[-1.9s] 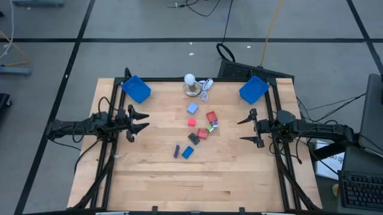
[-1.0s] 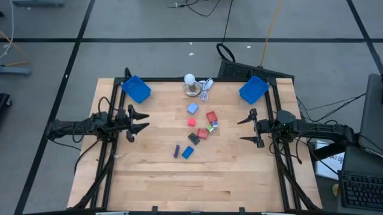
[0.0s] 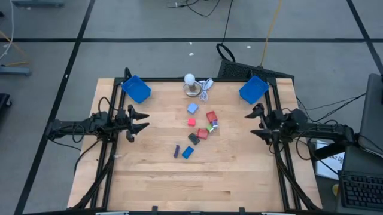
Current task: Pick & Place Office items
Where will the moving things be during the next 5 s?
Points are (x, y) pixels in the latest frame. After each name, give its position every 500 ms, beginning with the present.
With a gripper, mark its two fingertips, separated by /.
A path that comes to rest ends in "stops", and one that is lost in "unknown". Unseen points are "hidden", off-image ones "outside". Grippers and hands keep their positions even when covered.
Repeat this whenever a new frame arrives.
robot's right gripper: (247, 132)/(242, 120) (242, 124)/(239, 114) (217, 127)/(223, 119) (209, 125)/(217, 118) (215, 125)/(223, 119) (224, 130)/(227, 120) (233, 135)/(233, 125) (238, 144)/(237, 135) stops

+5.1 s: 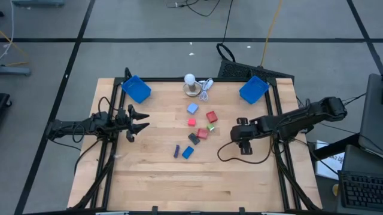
robot's right gripper: (237, 142)/(236, 135) (235, 127)/(237, 120) (237, 106)/(242, 100) (250, 86)/(257, 83) (251, 85)/(257, 83) (248, 90)/(254, 88) (247, 91)/(255, 88) (243, 90)/(251, 86) (219, 98)/(224, 93) (206, 118)/(210, 110) (207, 119)/(214, 110)

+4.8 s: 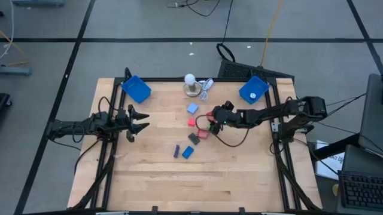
dark red block: (211, 116) hidden hidden hidden (215, 110) (230, 92) hidden hidden hidden hidden hidden
robot's right gripper: (209, 119)/(215, 111) (209, 116)/(217, 111) (209, 116)/(216, 110) (210, 114)/(217, 109) (207, 115)/(212, 111) (221, 90)/(227, 86) (246, 81)/(253, 79) (253, 82)/(261, 81) stops

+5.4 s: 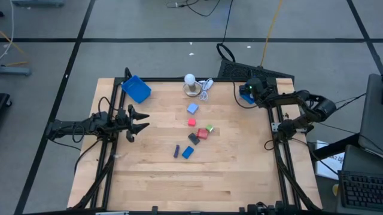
green and white spool: (209, 128) (209, 128) (209, 128) (209, 128) (209, 128) (209, 128) (209, 128) (209, 128) (209, 128) (216, 117) hidden
robot's right gripper: (250, 83)/(258, 82) (249, 83)/(257, 82) (248, 83)/(258, 81) (232, 80)/(239, 79) (213, 109)/(215, 102) (214, 127)/(219, 119) (211, 130)/(216, 122) (209, 132)/(214, 125) (208, 130)/(210, 126) (210, 121)/(213, 117) (243, 93)/(247, 92)

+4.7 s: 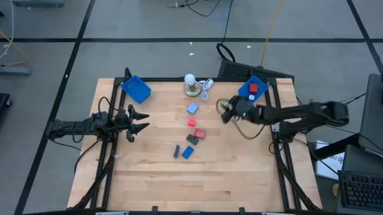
green and white spool: (224, 103) hidden (250, 90) hidden (217, 114) (213, 132) (212, 142) (212, 137) (211, 128) (212, 111) (223, 93)
robot's right gripper: (223, 104)/(226, 101) (247, 93)/(251, 91) (248, 93)/(253, 92) (236, 91)/(239, 90) (220, 108)/(221, 105) (210, 138)/(209, 134) (213, 145)/(211, 141) (212, 142)/(210, 137) (210, 135)/(210, 130) (209, 111)/(210, 107) (219, 98)/(221, 94)

